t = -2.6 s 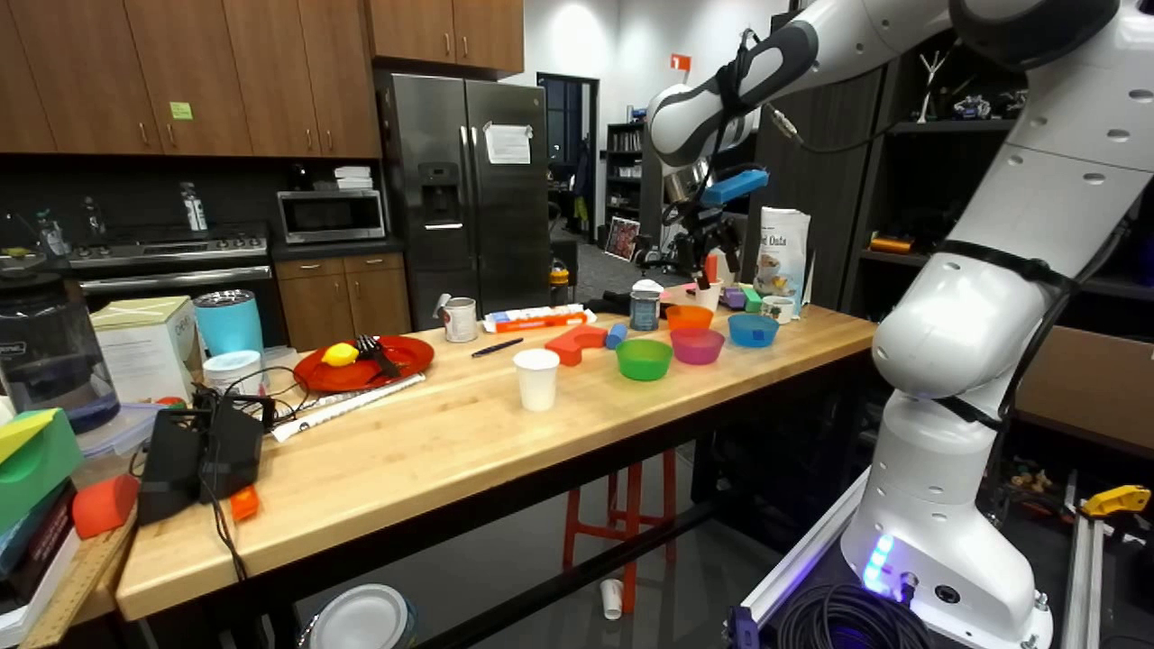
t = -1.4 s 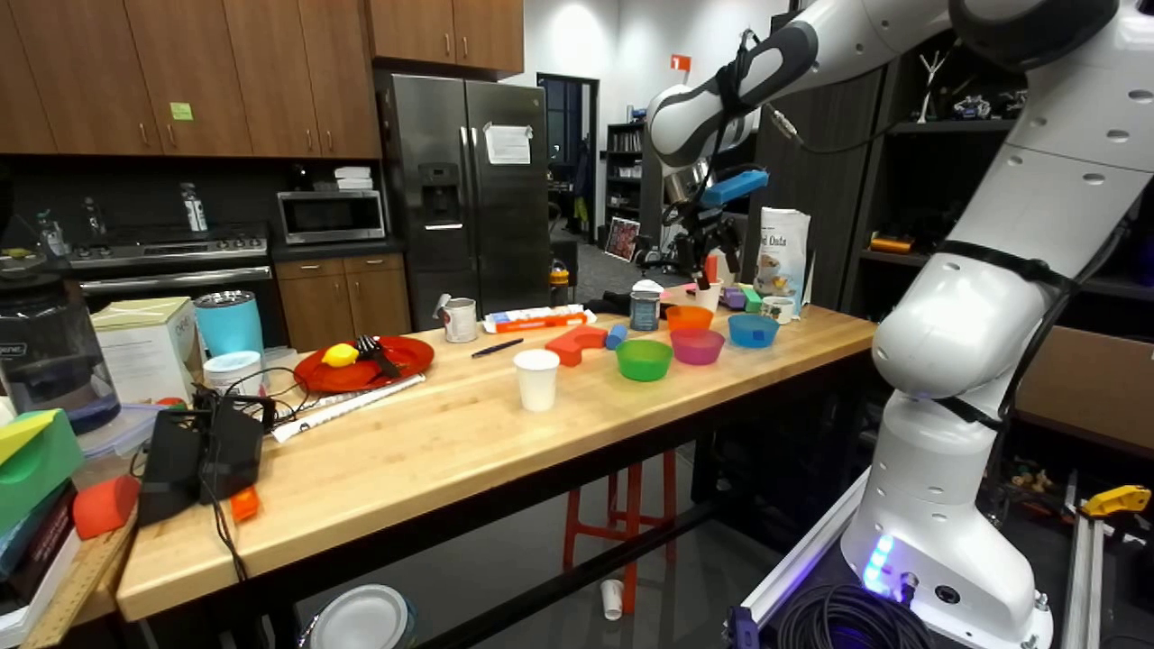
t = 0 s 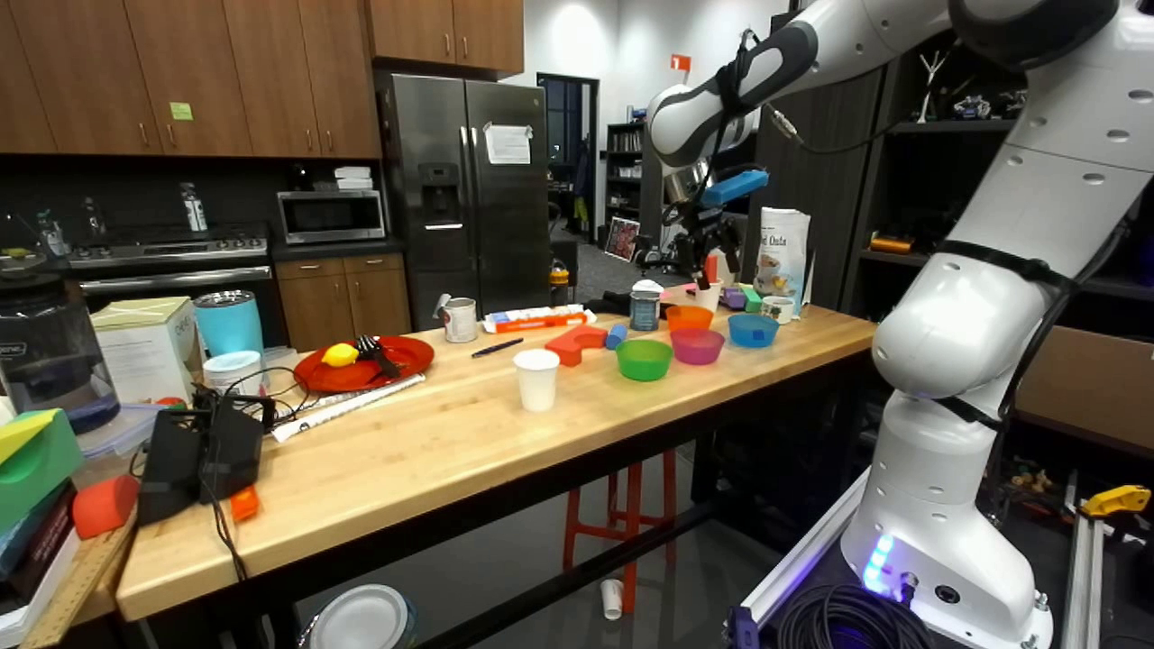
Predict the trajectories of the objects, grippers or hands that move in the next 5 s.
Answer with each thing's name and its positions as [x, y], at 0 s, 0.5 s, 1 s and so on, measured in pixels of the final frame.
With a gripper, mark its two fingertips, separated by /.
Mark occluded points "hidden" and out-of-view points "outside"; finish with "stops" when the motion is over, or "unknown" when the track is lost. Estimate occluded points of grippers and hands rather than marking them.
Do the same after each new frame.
gripper: [735, 274]/[707, 290] [735, 274]/[707, 290] [735, 274]/[707, 290] [735, 274]/[707, 290] [735, 274]/[707, 290] [756, 255]/[734, 279] [740, 274]/[728, 299] [724, 317]/[714, 341] [729, 336]/[720, 359] [731, 337]/[723, 357] [724, 338]/[721, 346]

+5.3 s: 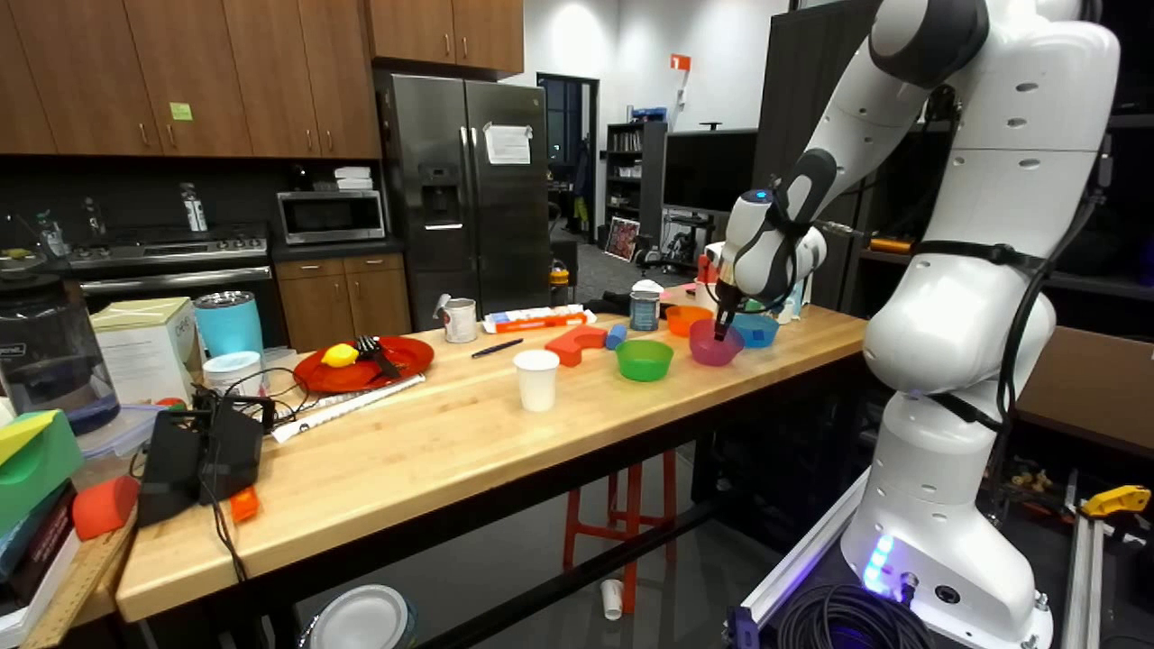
purple bowl: [714, 343] [721, 332] [733, 306] [729, 279] [715, 270] [701, 260] [667, 264] [638, 300] [644, 297] [650, 265] [645, 264]
gripper: [720, 336]/[718, 340] [722, 322]/[722, 323] [739, 290]/[739, 291] [721, 264]/[721, 265] [710, 242]/[711, 243] [705, 240]/[705, 241] [653, 239]/[654, 240] [621, 284]/[622, 285] [630, 278]/[631, 279] [640, 233]/[641, 234] [623, 244]/[623, 245]

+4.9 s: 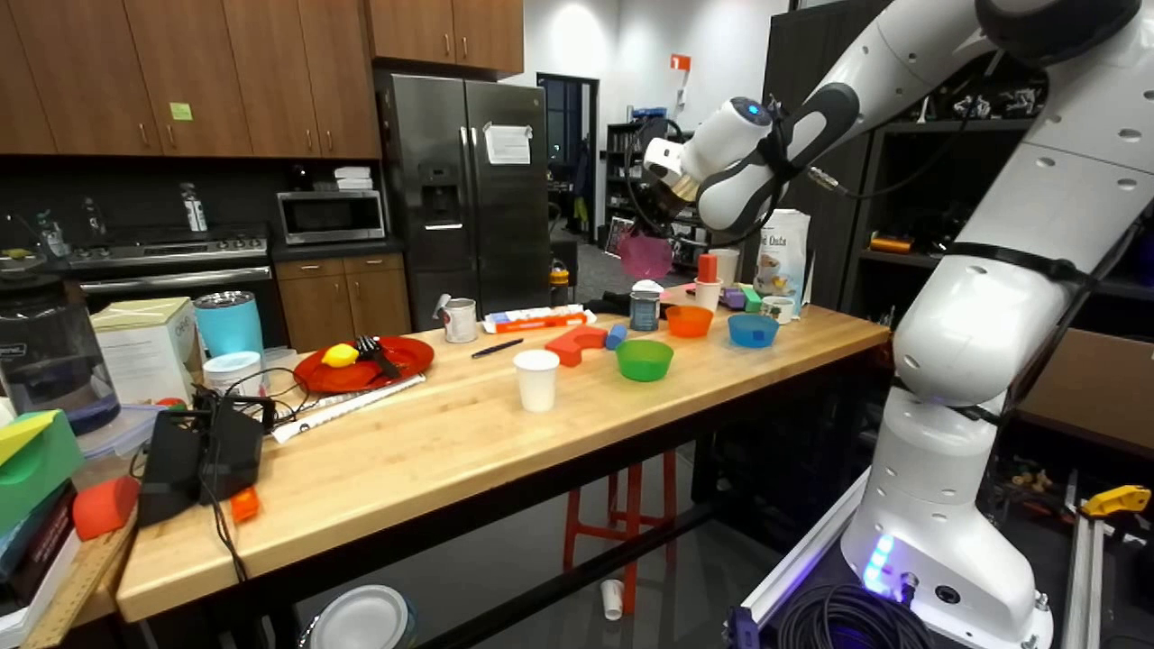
purple bowl: [646, 258] [643, 280] [640, 301] [640, 317] [645, 325] [648, 333] [644, 349] [642, 359] stops
gripper: [631, 234]/[631, 235] [615, 269]/[616, 270] [621, 288]/[622, 289] [623, 308]/[624, 309] [622, 311]/[623, 312] [643, 312]/[644, 313] [634, 332]/[635, 333] [629, 344]/[630, 345] [625, 340]/[631, 350] [624, 335]/[636, 353] [636, 342]/[639, 347]

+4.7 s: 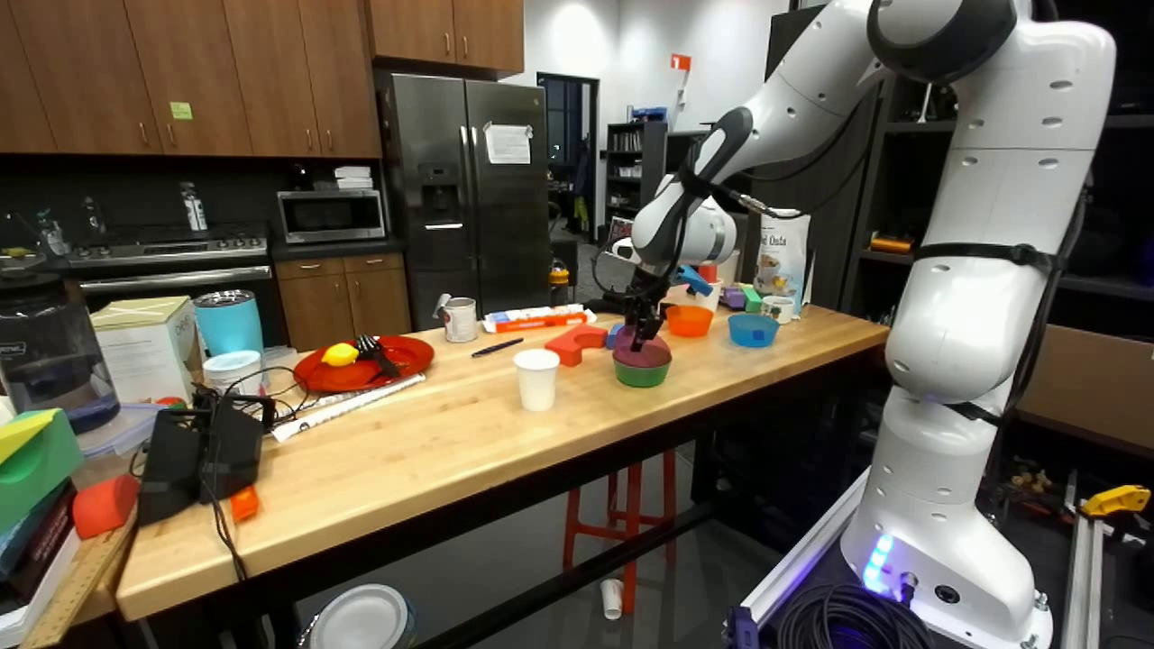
purple bowl: [642, 359] [650, 359] [659, 359] [666, 360] [667, 364] [667, 368] [667, 368] [668, 367] [673, 361] [678, 356] [692, 350]
green bowl: [642, 366] [650, 367] [659, 369] [665, 370] [666, 370] [667, 373] [667, 373] [668, 372] [673, 367] [678, 361] [692, 356]
gripper: [626, 338]/[635, 352] [642, 341]/[642, 342] [651, 333]/[651, 334] [653, 351]/[653, 351] [652, 351]/[661, 358] [651, 339]/[670, 354] [651, 338]/[671, 354] [649, 346]/[667, 360] [652, 354]/[658, 359] [652, 351]/[654, 352] [682, 335]/[683, 336]

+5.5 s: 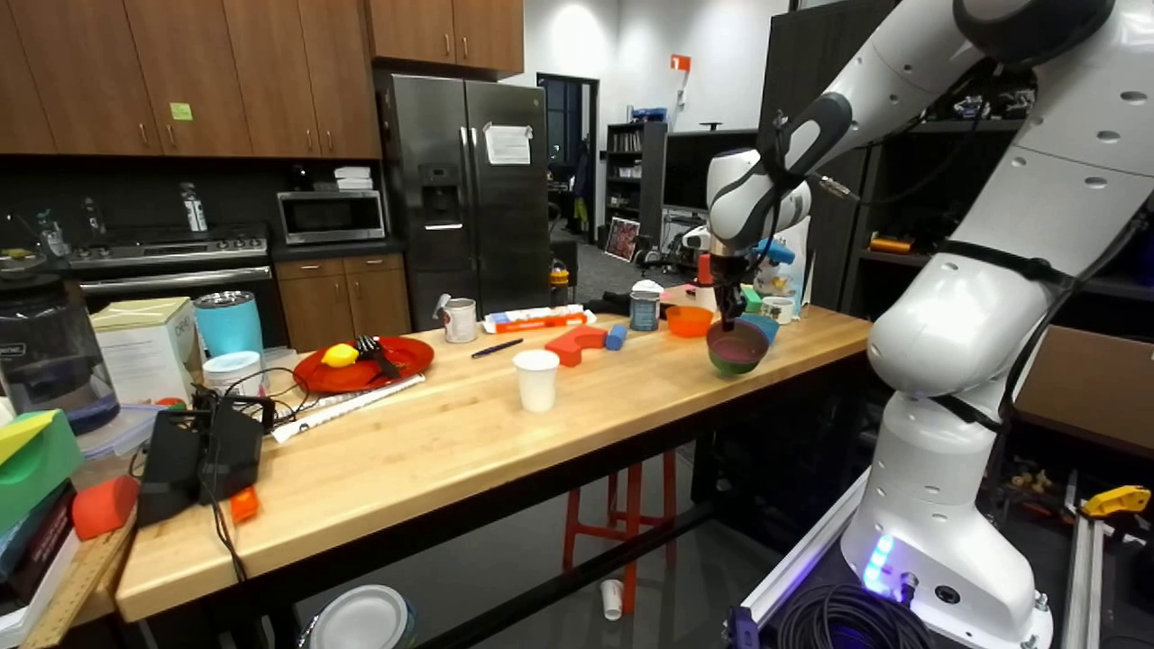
purple bowl: [736, 344] [749, 334] [763, 324] [776, 316] [788, 311] [800, 307] [803, 296] [797, 297] [776, 303] [754, 308] [739, 317]
green bowl: [736, 350] [749, 339] [761, 328] [774, 319] [787, 314] [800, 309] [803, 299] [797, 299] [776, 305] [754, 312] [739, 321]
gripper: [726, 330]/[727, 331] [747, 304]/[748, 306] [749, 303]/[749, 305] [783, 295]/[783, 297] [806, 289]/[806, 290] [805, 289]/[805, 290] [833, 264]/[832, 265] [810, 280]/[809, 282] [797, 268]/[796, 270] [769, 284]/[768, 285] [747, 311]/[746, 311]

